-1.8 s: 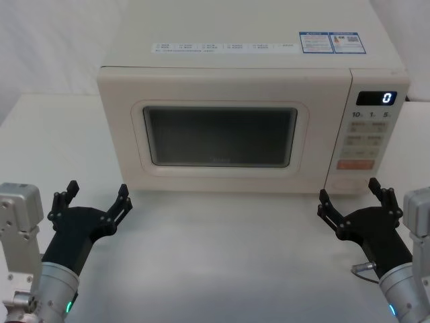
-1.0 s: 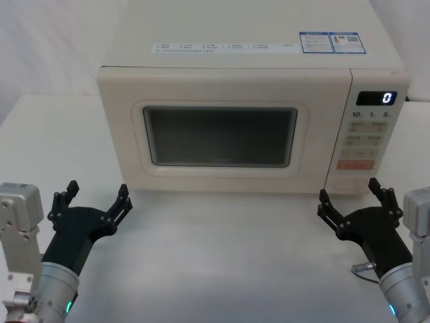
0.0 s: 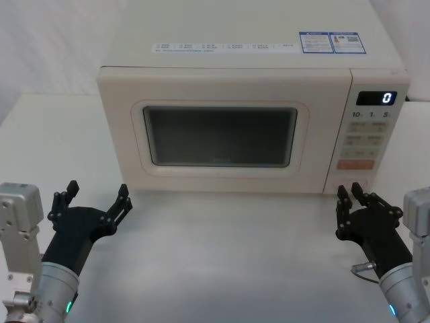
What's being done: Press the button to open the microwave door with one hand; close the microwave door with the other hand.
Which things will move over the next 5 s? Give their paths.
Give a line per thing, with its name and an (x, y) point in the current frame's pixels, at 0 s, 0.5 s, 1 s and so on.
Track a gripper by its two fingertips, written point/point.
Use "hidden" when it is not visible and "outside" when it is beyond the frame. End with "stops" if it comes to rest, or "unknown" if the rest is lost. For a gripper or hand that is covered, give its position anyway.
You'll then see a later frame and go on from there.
cream microwave door: (223, 131) (223, 131) (223, 131) (223, 131) (223, 131) (223, 131) (223, 131) (223, 131) (224, 140) (218, 163) (165, 192)
right gripper: (341, 186)/(355, 184) (347, 187)/(352, 186) (351, 186)/(356, 186) (352, 182)/(357, 181) (344, 184)/(349, 183) (345, 183)/(349, 182) (345, 182)/(350, 181) (345, 181)/(350, 180) (343, 179)/(348, 178) stops

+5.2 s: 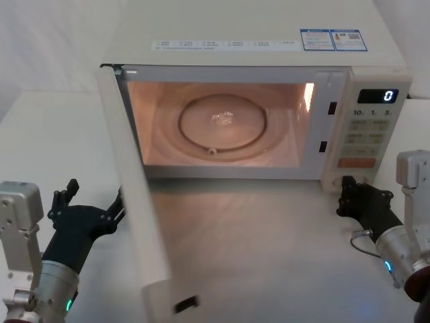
right gripper: (345, 177)/(350, 177) (347, 182)/(352, 182) (348, 183)/(353, 182) (366, 179)/(371, 178) (418, 171)/(423, 170) (429, 170)/(429, 169) (427, 170)/(429, 167) (417, 170)/(429, 165) (413, 171)/(429, 165) (410, 172)/(429, 165) (408, 173)/(429, 166)

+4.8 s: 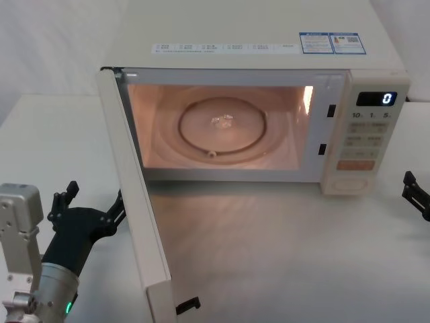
cream microwave door: (138, 196) (138, 196) (138, 196) (138, 196) (138, 196) (145, 195) (179, 190) (208, 184) (213, 178) (218, 173) (221, 167)
left gripper: (75, 183)/(124, 186) (82, 182)/(116, 185) (92, 184)/(104, 186) (95, 186)/(100, 187) (77, 165)/(82, 166) (71, 147)/(76, 149) (116, 143)/(121, 145) (160, 140)/(164, 144) (199, 146)/(203, 150) (239, 152)/(242, 157) (265, 145)/(269, 150)

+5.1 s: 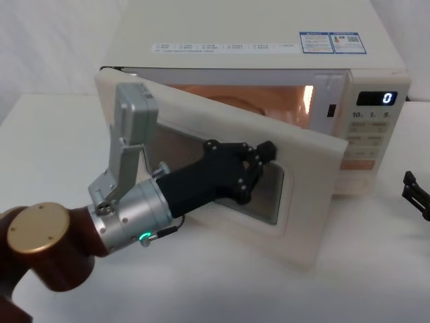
cream microwave door: (221, 166) (224, 152) (225, 143) (225, 138) (225, 134) (224, 132) stops
left gripper: (270, 143)/(274, 148) (261, 122)/(266, 127) (263, 106)/(267, 110) (261, 96)/(266, 100) (257, 91)/(262, 94) (254, 88)/(258, 91) (252, 90)/(256, 93) (249, 98)/(254, 102) (247, 112)/(252, 116) (245, 126)/(250, 130) (195, 140)/(200, 144)

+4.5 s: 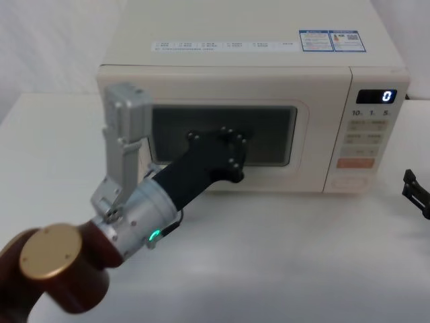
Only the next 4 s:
left gripper: (245, 126)/(250, 130) (195, 140)/(200, 144) (145, 155)/(151, 157) (95, 170)/(101, 171) (77, 175)/(85, 176) (69, 172)/(96, 174) (58, 172)/(106, 176) stops

